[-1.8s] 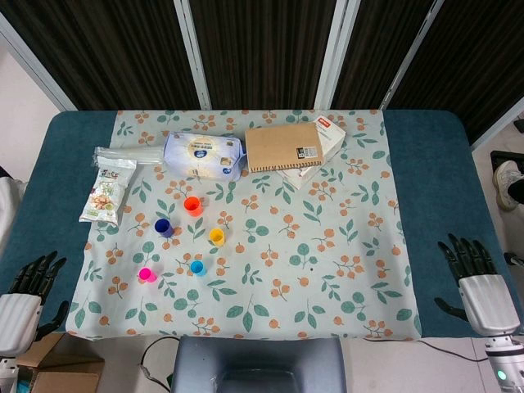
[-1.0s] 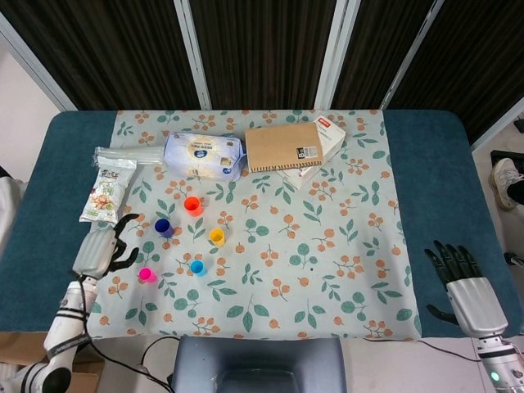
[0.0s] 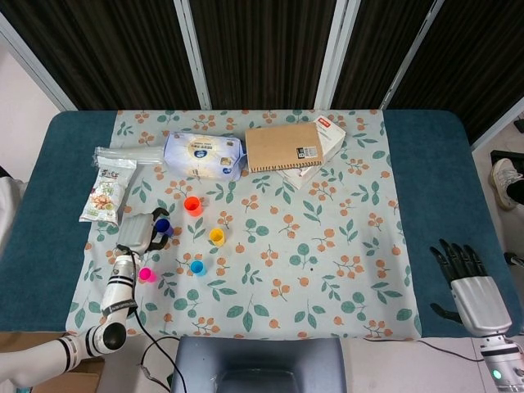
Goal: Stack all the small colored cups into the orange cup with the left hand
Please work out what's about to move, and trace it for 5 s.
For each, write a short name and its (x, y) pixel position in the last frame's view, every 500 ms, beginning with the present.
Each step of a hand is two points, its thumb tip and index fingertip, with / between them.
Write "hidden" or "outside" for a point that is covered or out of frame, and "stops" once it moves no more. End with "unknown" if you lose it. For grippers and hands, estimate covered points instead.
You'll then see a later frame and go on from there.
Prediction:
dark blue cup: (164, 228) (165, 215) (170, 204) (183, 200) (188, 204) (192, 205) stops
yellow cup: (217, 237) (217, 237) (217, 237) (217, 237) (217, 237) (217, 237) (217, 237) (217, 237) (217, 237) (215, 228) (196, 205)
left robot hand: (167, 235)/(168, 214) (168, 222)/(168, 203) (173, 210)/(173, 194) (186, 207)/(186, 191) (193, 214)/(193, 188) (205, 233)/(206, 196) (211, 249)/(216, 218) (215, 246)/(219, 224) (217, 245)/(221, 228) (215, 236)/(218, 219) (196, 213)/(197, 196)

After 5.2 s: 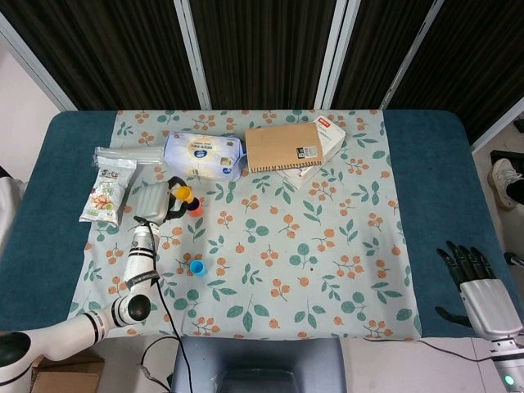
yellow cup: (184, 194) (188, 202) stops
light blue cup: (198, 268) (198, 268) (198, 268) (198, 268) (198, 268) (201, 268) (203, 270) (198, 246) (188, 203) (191, 195) (191, 201)
left robot hand: (185, 202)/(185, 185) (189, 211)/(189, 189) (194, 226)/(194, 187) (192, 270)/(199, 232) (195, 274)/(202, 248) (198, 276)/(204, 256) (199, 277)/(205, 260) (196, 253)/(199, 237) (188, 211)/(187, 195) (191, 203)/(190, 186) (190, 210)/(189, 192)
right robot hand: (436, 308)/(437, 249) (436, 308)/(438, 249) (434, 309)/(435, 251) (429, 313)/(427, 255) (430, 313)/(427, 255) (430, 313)/(428, 255) (431, 312)/(430, 254) (432, 311)/(432, 253) (433, 310)/(433, 252) stops

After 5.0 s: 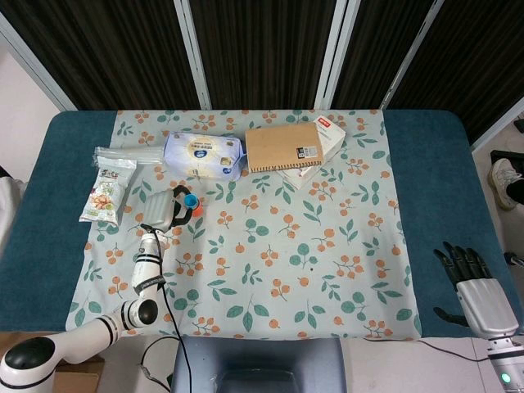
pink cup: hidden (147, 275) (147, 275) (147, 275) (148, 275) (148, 273) (160, 242) (182, 201) (188, 198) (189, 199) (191, 202)
left robot hand: (190, 210)/(189, 192) (194, 221)/(191, 182) (147, 275)/(147, 234) (149, 282)/(151, 253) (150, 284)/(153, 265) (151, 280)/(154, 267) (164, 249)/(166, 235) (186, 208)/(186, 194) (192, 204)/(192, 191) (192, 208)/(193, 191) (180, 232)/(181, 194)
right robot hand: (434, 309)/(435, 250) (432, 311)/(431, 253) stops

